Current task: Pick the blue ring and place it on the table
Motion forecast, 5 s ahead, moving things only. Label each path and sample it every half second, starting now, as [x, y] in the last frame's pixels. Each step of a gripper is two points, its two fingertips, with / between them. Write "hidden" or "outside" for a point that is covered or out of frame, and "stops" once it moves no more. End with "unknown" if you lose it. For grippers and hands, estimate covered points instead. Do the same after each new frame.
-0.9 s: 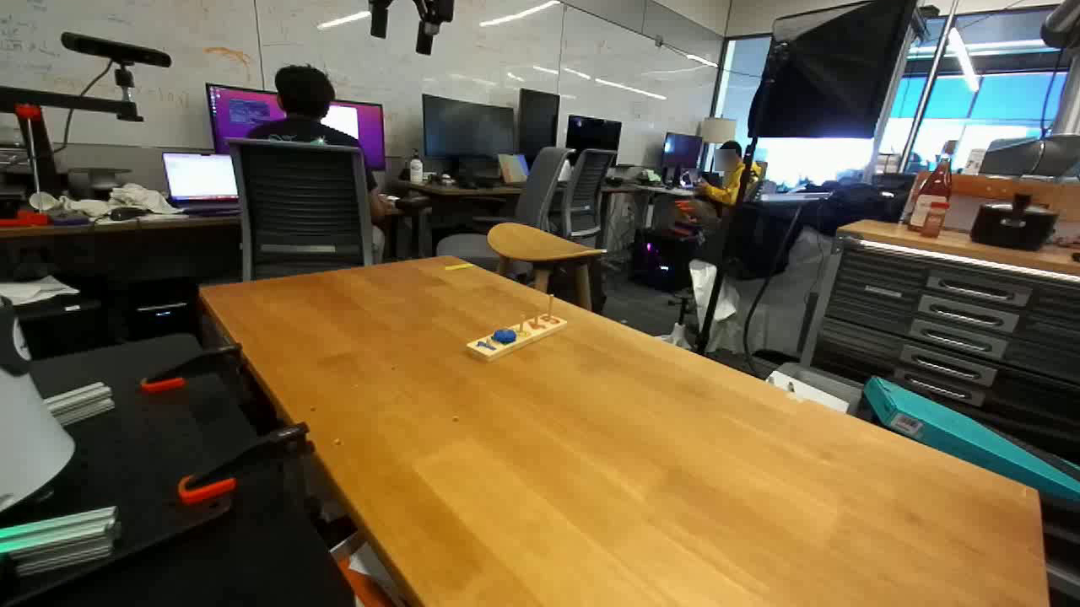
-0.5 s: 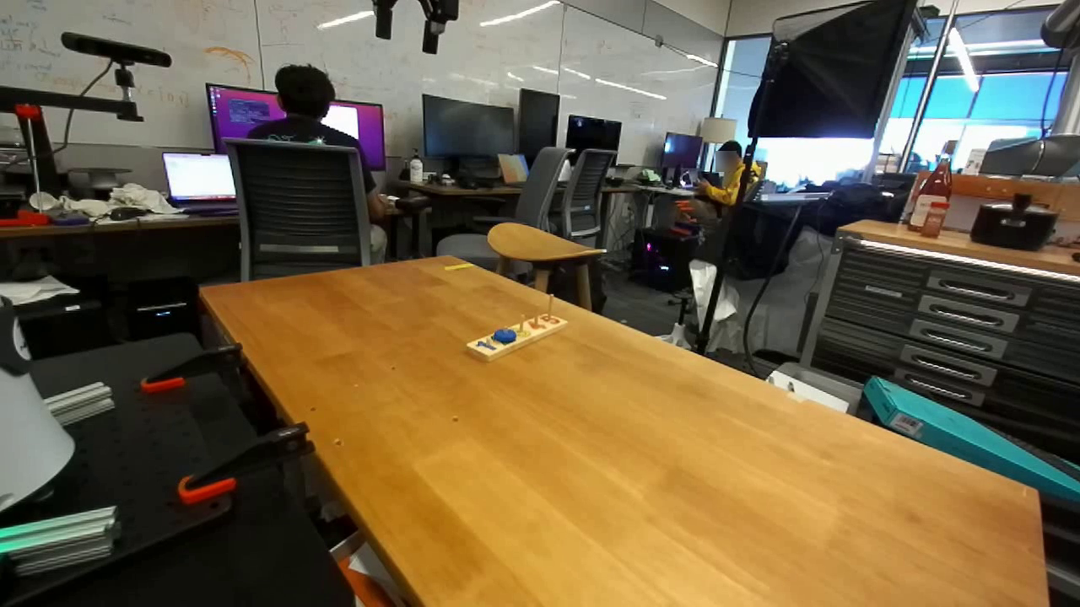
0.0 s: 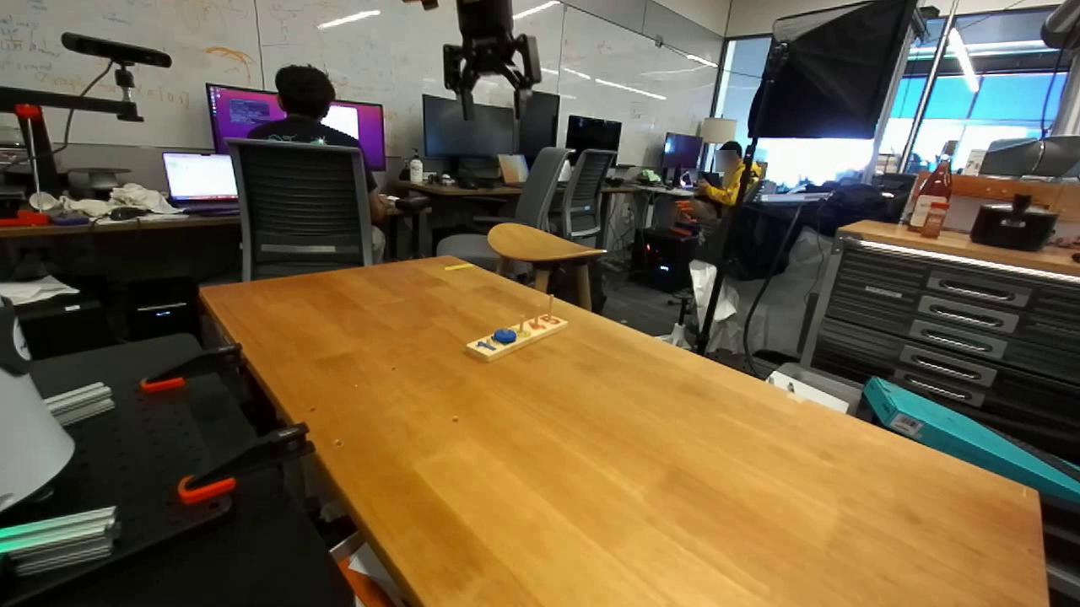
blue ring: [505, 336] [505, 336] [505, 336] [505, 336] [505, 336] [505, 336] [505, 336] [506, 336] [513, 334] [533, 328] [573, 335]
gripper: [521, 118]/[473, 120] [561, 212]/[513, 212] [557, 279]/[509, 273] [527, 333]/[484, 317] [519, 348]/[477, 331] [517, 347]/[477, 332] [522, 336]/[482, 322] [519, 340]/[496, 332] [525, 339]/[507, 333] [540, 325]/[522, 319] [598, 344]/[578, 338]

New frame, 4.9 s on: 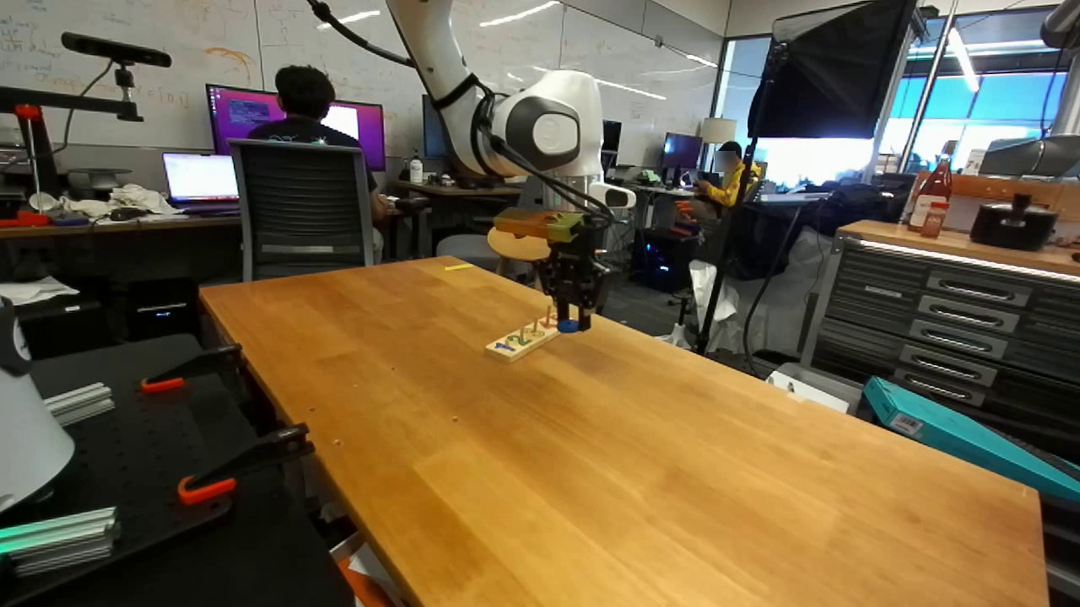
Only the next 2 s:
blue ring: [570, 325] [579, 360] [588, 395] stops
gripper: [583, 330]/[564, 324] [609, 398]/[588, 388] [609, 380]/[577, 367] [595, 254]/[548, 248] [567, 228]/[518, 222]

